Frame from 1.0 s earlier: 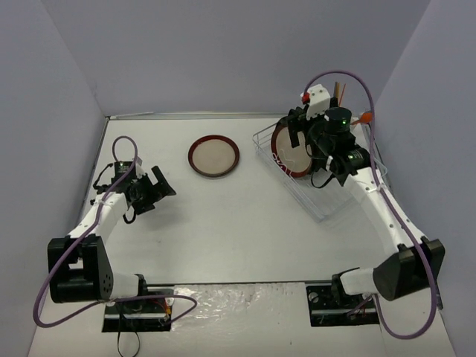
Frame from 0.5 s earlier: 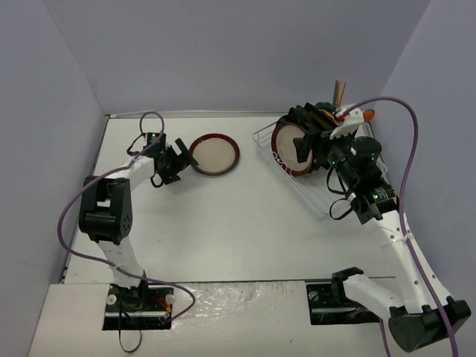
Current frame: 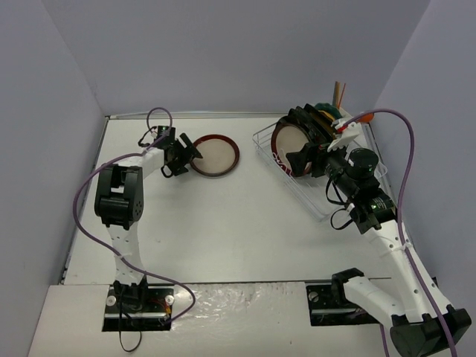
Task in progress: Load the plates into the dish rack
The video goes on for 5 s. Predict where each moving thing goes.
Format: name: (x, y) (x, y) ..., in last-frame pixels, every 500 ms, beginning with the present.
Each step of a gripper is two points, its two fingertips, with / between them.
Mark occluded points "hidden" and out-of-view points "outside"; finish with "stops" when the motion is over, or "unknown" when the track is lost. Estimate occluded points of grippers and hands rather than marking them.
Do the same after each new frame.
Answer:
cream plate with dark red rim: (213, 155) (213, 158) (213, 167) (207, 192) (206, 196) (205, 203) (212, 202) (250, 146) (286, 138) (287, 150) (285, 155)
robot's left gripper: (190, 169)/(202, 158) (197, 165)/(201, 162) (195, 178)/(195, 177) (189, 202)/(189, 202) (188, 208)/(188, 208) (189, 217)/(189, 216) (187, 231)/(193, 220) (159, 207)/(180, 194) (129, 210)/(156, 202) stops
robot's right gripper: (288, 154)/(314, 148) (283, 156)/(307, 151) (259, 165)/(278, 164) (223, 208)/(239, 215) (212, 204)/(224, 215) (216, 208)/(219, 212) (222, 205)/(224, 206) (248, 150)/(251, 149) (293, 129)/(296, 127) (293, 141)/(296, 139) (288, 149)/(291, 147)

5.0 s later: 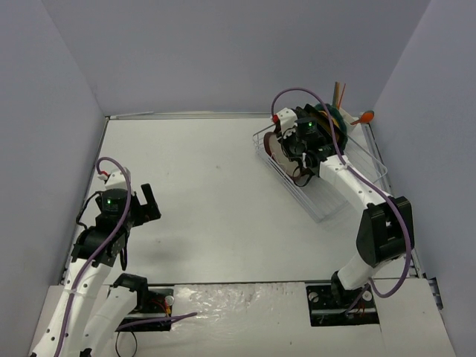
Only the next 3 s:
robot's left gripper: (128, 212)/(156, 205) (127, 212)/(155, 205) (100, 190)/(132, 180) (93, 184)/(127, 176) (99, 188)/(132, 179) stops
robot's right gripper: (288, 149)/(291, 147) (285, 142)/(306, 132) (341, 124)/(379, 122) (371, 154)/(410, 160) (369, 160)/(406, 167) stops

